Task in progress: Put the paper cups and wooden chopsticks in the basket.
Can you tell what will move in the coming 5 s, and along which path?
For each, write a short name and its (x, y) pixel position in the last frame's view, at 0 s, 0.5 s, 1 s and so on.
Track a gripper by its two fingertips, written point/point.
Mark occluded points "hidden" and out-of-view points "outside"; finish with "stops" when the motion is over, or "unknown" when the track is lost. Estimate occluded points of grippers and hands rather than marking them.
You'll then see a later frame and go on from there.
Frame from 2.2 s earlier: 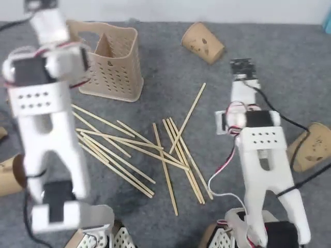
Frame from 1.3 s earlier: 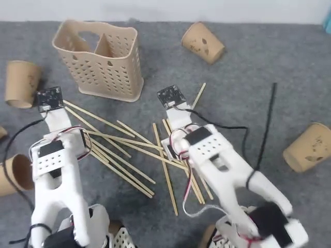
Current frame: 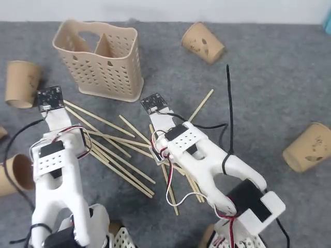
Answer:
wooden chopstick: (190, 121) (161, 114) (172, 115) (225, 96) (249, 80) hidden hidden (235, 58) (256, 61) (259, 62) (251, 60)
wooden chopstick: (184, 162) (177, 163) stops
right gripper: (173, 151)/(168, 154) (174, 142)/(169, 144) (184, 136)/(179, 138) (241, 116)/(236, 118) (255, 89)/(251, 91) (255, 66)/(250, 68) (257, 49)/(251, 50) (263, 45)/(256, 46) (268, 78)/(262, 78) (270, 87)/(266, 87) (261, 83)/(256, 84)

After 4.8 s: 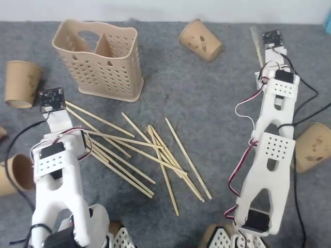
brown paper cup: (201, 41) (201, 41) (194, 44) (178, 57) (161, 82) stops
wooden chopstick: (262, 63) (234, 56) (212, 57) (204, 66) (213, 64) (223, 60) (177, 121) (150, 147) (139, 150) (139, 162) (139, 164)
right gripper: (270, 87)/(265, 87) (248, 77)/(243, 79) (237, 82)/(233, 85) (227, 83)/(223, 86) (231, 81)/(227, 84) (238, 76)/(234, 80) (223, 140)/(220, 145) (206, 164)/(203, 170) (189, 162)/(186, 170) (189, 164)/(184, 176) (237, 149)/(227, 155)

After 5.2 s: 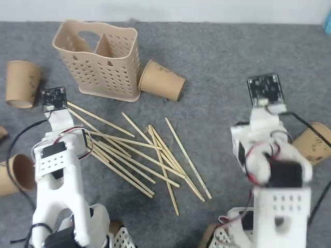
brown paper cup: (161, 80) (161, 80) (161, 80) (162, 80) (163, 82) (162, 89) (161, 91) (161, 91) (161, 88) (180, 79) (199, 70)
right gripper: (261, 142)/(248, 144) (217, 118)/(204, 121) (182, 104)/(169, 108) (190, 95)/(177, 97) (201, 96)/(189, 97) (204, 100)/(194, 101) (186, 111)/(173, 114) (197, 98)/(183, 100) (199, 93)/(185, 94) (200, 101)/(189, 102) (201, 108)/(192, 109)

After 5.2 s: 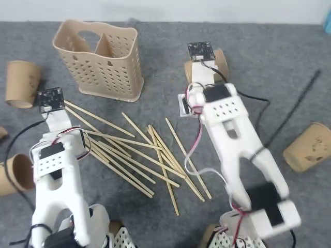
brown paper cup: (207, 67) (207, 67) (207, 67) (207, 67) (200, 68) (198, 71) (198, 72) (198, 72) (198, 72) (198, 72) (199, 79)
left gripper: (67, 145)/(73, 144) (67, 145)/(73, 144) (67, 145)/(73, 144) (67, 145)/(73, 144) (67, 145)/(73, 143) (67, 145)/(73, 143) (78, 136)/(85, 135) (110, 113)/(120, 114) (153, 84)/(167, 86) (163, 70)/(179, 72) (167, 77)/(181, 78)
right gripper: (201, 111)/(193, 112) (220, 98)/(213, 98) (239, 84)/(233, 84) (259, 71)/(252, 70) (240, 75)/(234, 75) (238, 79)/(231, 81) (248, 86)/(241, 88) (253, 127)/(246, 127) (252, 149)/(245, 149) stops

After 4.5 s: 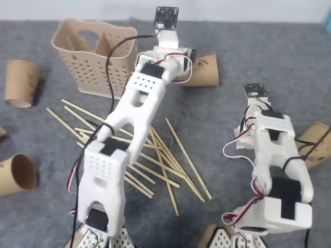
brown paper cup: (198, 72) (199, 79) (200, 89) (201, 91) (201, 91) (209, 95) (221, 103) (233, 115) (238, 120) stops
left gripper: (163, 70)/(179, 72) (167, 77)/(181, 78) (172, 85)/(183, 86) (172, 79)/(183, 80) (175, 87)/(185, 88) (182, 96)/(190, 97) (190, 105)/(198, 106) (196, 111)/(203, 113) (181, 121)/(189, 123) (147, 136)/(155, 138) (126, 143)/(134, 145)
right gripper: (252, 149)/(245, 149) (252, 149)/(245, 150) (252, 150)/(245, 150) (252, 150)/(245, 150) (252, 150)/(245, 150) (252, 150)/(245, 150) (252, 150)/(245, 150) (252, 150)/(245, 150) (255, 150)/(248, 151) (261, 145)/(254, 146) (269, 123)/(259, 124)

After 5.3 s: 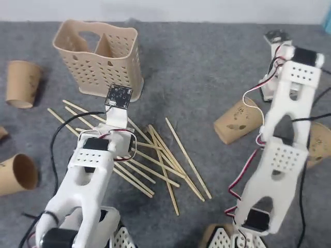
brown paper cup: (238, 120) (228, 132) (219, 141) (217, 143) stops
left gripper: (114, 148)/(121, 149) (110, 145)/(117, 146) (107, 144)/(114, 145) (105, 143)/(112, 144) (102, 142)/(110, 143) (97, 138)/(105, 139) (92, 134)/(100, 134) (101, 104)/(111, 104) (109, 73)/(122, 73) (121, 58)/(134, 59) (130, 63)/(142, 65)
right gripper: (274, 110)/(263, 110) (255, 123)/(244, 123) (238, 134)/(230, 135) (236, 140)/(229, 141) (234, 144)/(229, 146) (233, 146)/(227, 148) (233, 147)/(226, 149) (242, 157)/(234, 158) (251, 167)/(243, 167) (256, 173)/(248, 173) (255, 173)/(247, 173)

